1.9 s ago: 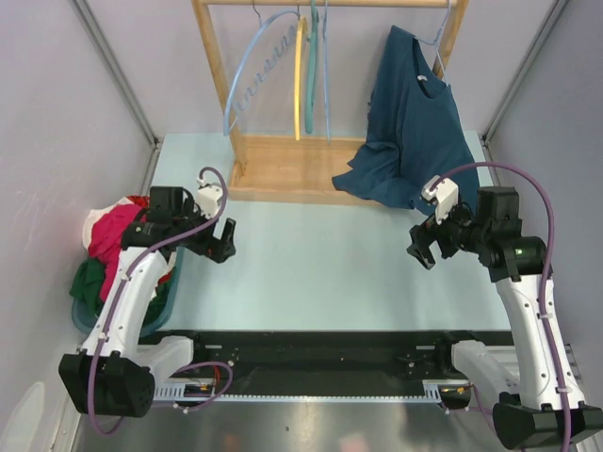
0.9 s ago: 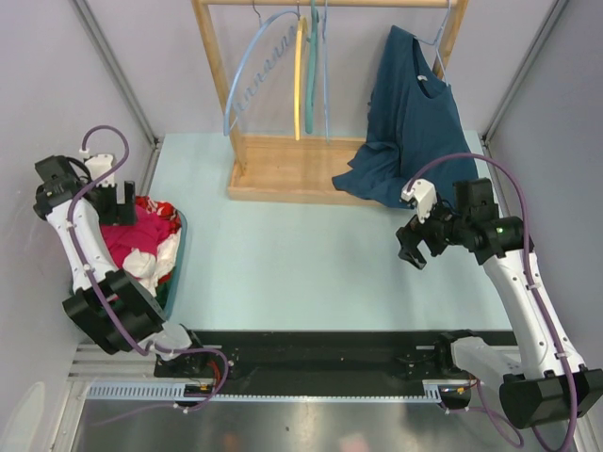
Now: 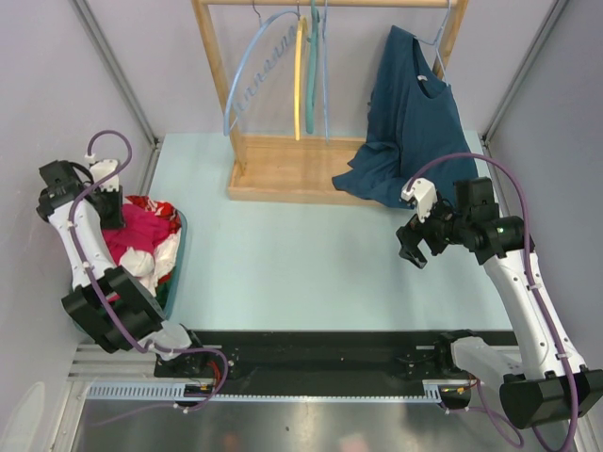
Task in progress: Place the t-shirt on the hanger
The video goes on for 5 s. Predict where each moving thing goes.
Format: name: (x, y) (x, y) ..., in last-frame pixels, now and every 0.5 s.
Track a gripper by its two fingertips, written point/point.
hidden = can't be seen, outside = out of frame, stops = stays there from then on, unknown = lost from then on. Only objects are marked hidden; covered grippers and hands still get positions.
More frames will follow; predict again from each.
crimson t-shirt: (132, 239) (123, 234) (108, 222) (120, 176) (209, 144) (251, 221) (276, 256) (288, 262) (296, 267) (298, 270) (300, 271)
robot's left gripper: (124, 224)/(124, 224) (98, 195)/(98, 195) (72, 147)/(72, 147) (55, 70)/(55, 70) (141, 28)/(141, 28) (217, 177)/(217, 177) (314, 237)/(315, 238) (263, 226)/(272, 254) (259, 248)/(262, 256) (324, 284)/(321, 297) (253, 241)/(257, 261)
robot's right gripper: (401, 253)/(422, 227) (400, 250)/(421, 224) (399, 247)/(420, 220) (399, 245)/(420, 218) (399, 244)/(420, 217) (396, 246)/(416, 218) (390, 244)/(409, 218) (378, 253)/(394, 227) (343, 270)/(354, 248) (369, 246)/(382, 225) (347, 283)/(351, 257)

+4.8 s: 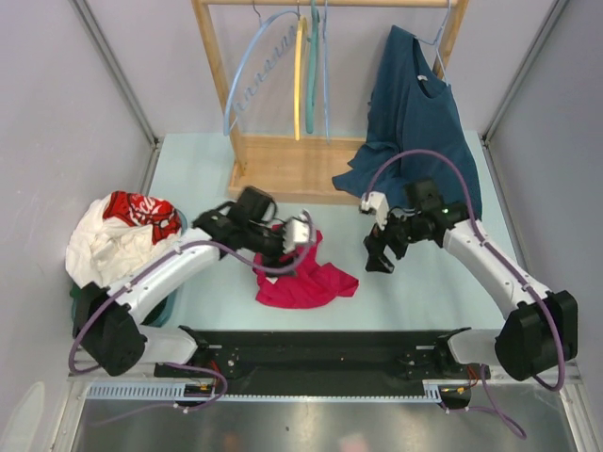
crimson t-shirt: (300, 271) (300, 271) (306, 273) (312, 270) (317, 269) (320, 274) (322, 280) (321, 282) (319, 257) (321, 259) (322, 266)
robot's left gripper: (297, 253)/(297, 275) (249, 246)/(255, 266) (286, 256)/(287, 258) (293, 232)/(301, 245) (273, 268)/(285, 282) (293, 262)/(293, 262) (267, 260)/(267, 260) (266, 271)/(266, 271) (264, 237)/(264, 237) (271, 262)/(271, 262) (263, 281)/(261, 305)
robot's right gripper: (366, 268)/(376, 245) (329, 292)/(329, 266) (317, 297)/(317, 295) (323, 281)/(327, 256) (321, 243)/(327, 230) (328, 300)/(331, 289) (347, 271)/(356, 256) (340, 268)/(351, 258) (352, 230)/(352, 230) (366, 262)/(366, 262) (375, 298)/(377, 286)

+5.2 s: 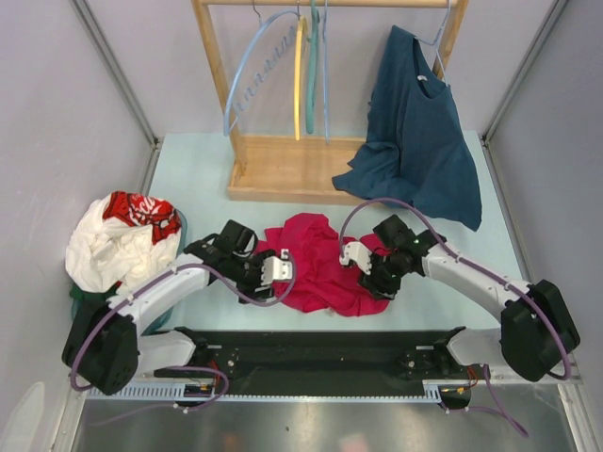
crimson t-shirt: (322, 266) (327, 267) (321, 263) (318, 260) (317, 260) (317, 253) (318, 257) (321, 266) stops
robot's left gripper: (267, 276)/(266, 300) (281, 259)/(283, 283) (277, 231)/(277, 231) (260, 242)/(265, 264) (273, 279)/(267, 301) (269, 286)/(269, 286) (259, 244)/(259, 244) (255, 272)/(255, 272) (255, 254)/(259, 269) (247, 226)/(264, 255) (233, 208)/(260, 227)
robot's right gripper: (374, 298)/(376, 287) (379, 287)/(382, 277) (380, 286)/(384, 277) (371, 295)/(371, 281) (370, 297)/(369, 286) (375, 290)/(375, 290) (388, 241)/(388, 241) (384, 273)/(384, 273) (376, 274)/(380, 256) (368, 213)/(390, 184) (327, 116)/(349, 104)

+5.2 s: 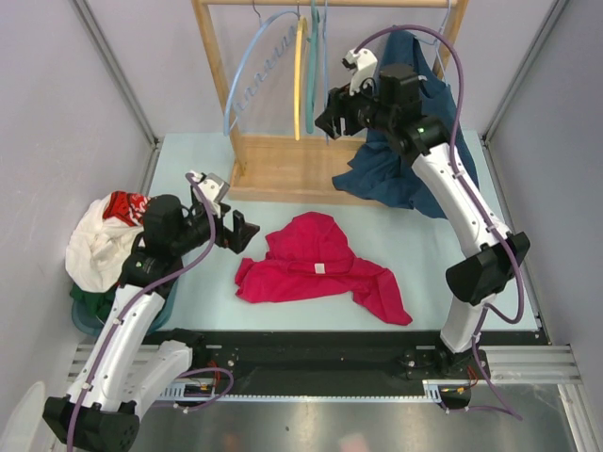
light blue wire hanger: (326, 73) (325, 69) (335, 65) (358, 86) (379, 177) (334, 249) (316, 270) (322, 268) (334, 264) (379, 261) (376, 263)
robot's left gripper: (231, 207)/(258, 225) (229, 206)/(256, 224) (230, 207)/(257, 224) (234, 208)/(260, 225) (252, 211)/(271, 236) (279, 226)/(288, 263) (291, 266)/(291, 266) (297, 269)/(297, 269) (297, 260)/(299, 274) (280, 247)/(287, 269) (282, 251)/(283, 272)
robot's right gripper: (317, 121)/(334, 112) (332, 109)/(332, 109) (347, 107)/(347, 107) (377, 127)/(377, 127) (405, 218)/(405, 218) (387, 271)/(387, 271) (369, 286)/(369, 270) (318, 255)/(321, 226) (311, 248)/(311, 248) (361, 248)/(361, 248) (358, 251)/(358, 251)

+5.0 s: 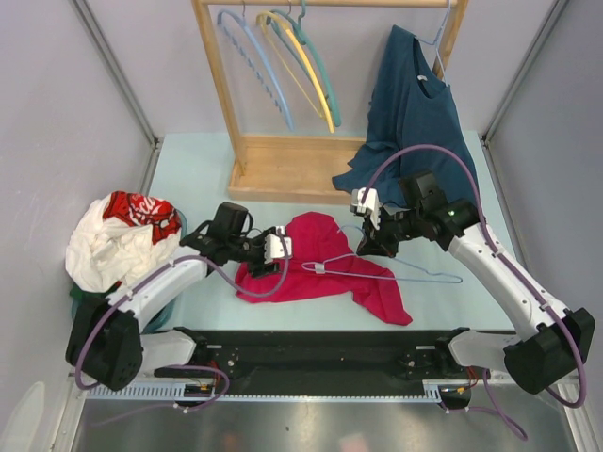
light blue wire hanger: (376, 263) (368, 263) (357, 257) (337, 258) (319, 256) (308, 258) (303, 263) (301, 271) (302, 277) (301, 278) (297, 269)
robot's left gripper: (282, 251)/(283, 272) (286, 260)/(283, 273) (287, 259)/(287, 259) (292, 256)/(292, 256) (297, 253)/(297, 253) (297, 251)/(297, 254) (295, 257)/(295, 257) (293, 272)/(293, 272) stops
robot's right gripper: (358, 251)/(358, 251) (351, 252)/(351, 252) (342, 247)/(342, 247) (326, 251)/(326, 251) (307, 250)/(307, 250) (296, 249)/(296, 249) (296, 255)/(295, 243) (331, 245)/(339, 224) (338, 271)/(348, 258) (342, 267)/(346, 263) (346, 264)/(346, 264)

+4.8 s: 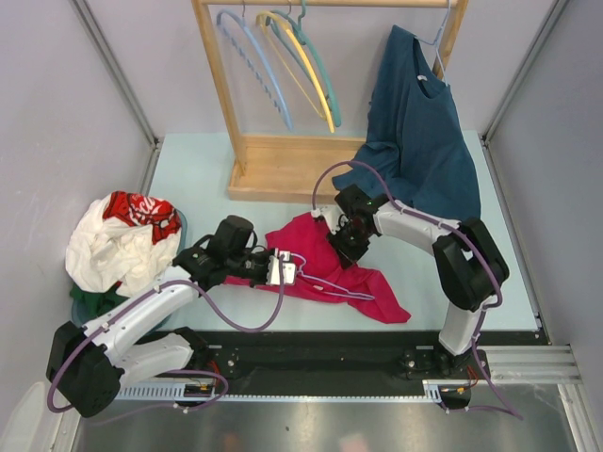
crimson t-shirt: (318, 268) (316, 266) (316, 265) (316, 265) (319, 266) (320, 266) (320, 266) (320, 266) (322, 264) (327, 260) (334, 261)
light blue wire hanger: (301, 278) (291, 259) (290, 254) (292, 255) (307, 254) (313, 252) (315, 252) (321, 248) (330, 242) (342, 236) (350, 242)
robot's left gripper: (290, 275)/(290, 275) (278, 256)/(278, 256) (277, 252)/(277, 252) (273, 250)/(273, 250) (299, 244)/(299, 244) (305, 249)/(305, 249) (305, 252)/(305, 252) (296, 247)/(296, 250) (271, 247)/(272, 250) (272, 218)/(277, 241) (328, 216)/(329, 241)
robot's right gripper: (344, 267)/(346, 266) (365, 256)/(365, 256) (375, 254)/(375, 254) (377, 255)/(377, 255) (365, 253)/(365, 253) (350, 246)/(357, 226) (322, 254)/(325, 237) (324, 249)/(324, 249) (333, 241)/(333, 241) (351, 236)/(351, 236) (354, 236)/(354, 236)

